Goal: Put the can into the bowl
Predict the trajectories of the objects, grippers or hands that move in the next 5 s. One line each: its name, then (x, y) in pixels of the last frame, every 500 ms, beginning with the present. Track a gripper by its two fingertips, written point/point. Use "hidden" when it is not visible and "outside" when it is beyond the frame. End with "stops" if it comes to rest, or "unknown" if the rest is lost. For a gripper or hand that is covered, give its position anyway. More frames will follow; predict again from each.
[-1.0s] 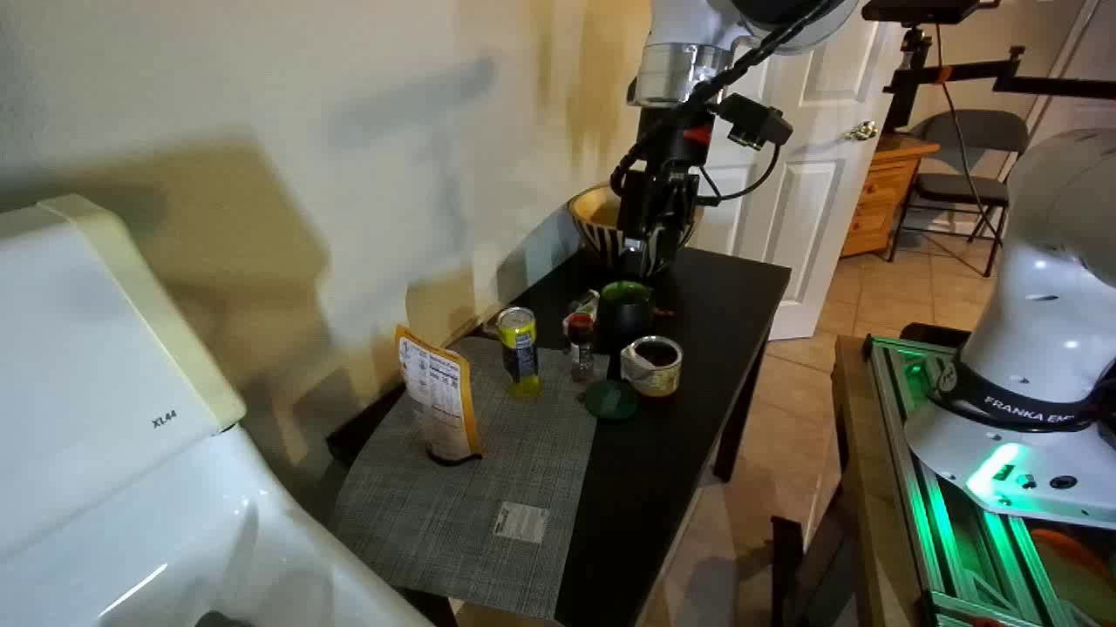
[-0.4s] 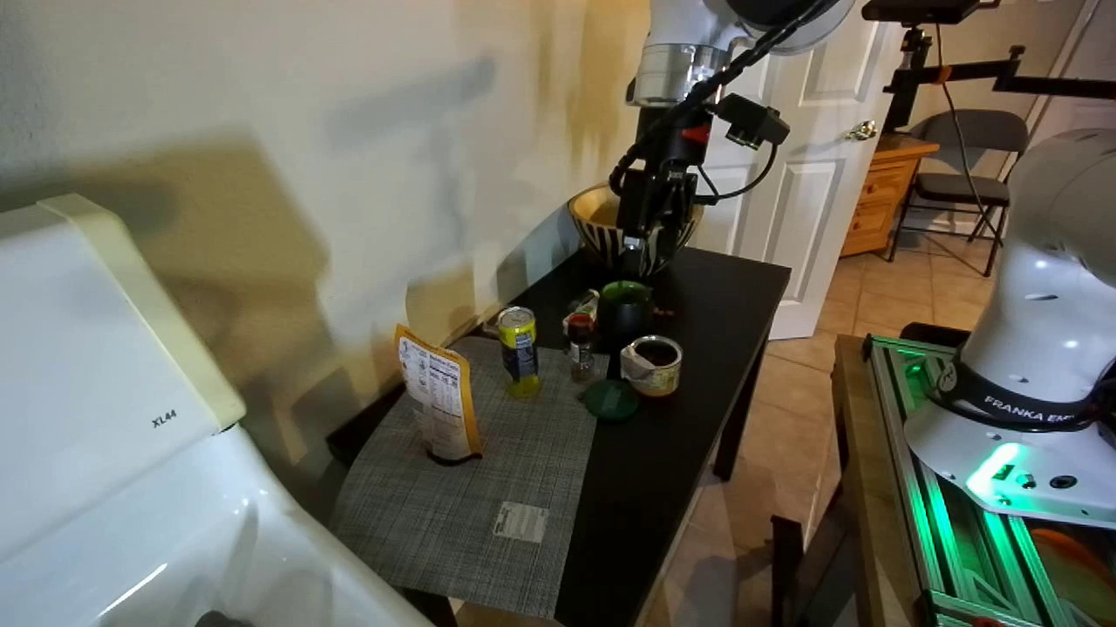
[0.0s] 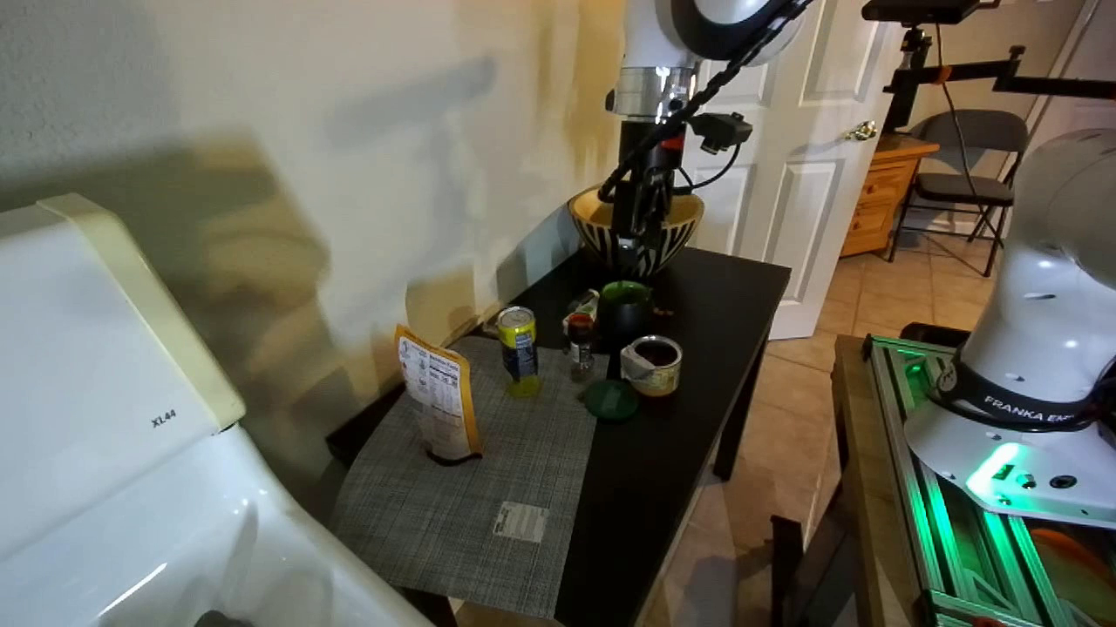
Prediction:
yellow and blue drink can: (520, 352) (520, 352) (520, 352) (519, 352) (516, 355) (534, 285) (553, 214) (644, 154) (659, 172) (645, 213) (636, 232)
gripper: (650, 248)/(629, 265) (598, 251)/(576, 273) (542, 284)/(516, 307) (521, 308)/(494, 333) (515, 322)/(497, 340) (518, 298)/(497, 312) (566, 183)/(540, 187) (663, 124)/(637, 123) (676, 152)/(649, 149) (661, 199)/(635, 195) (652, 174)/(614, 164)

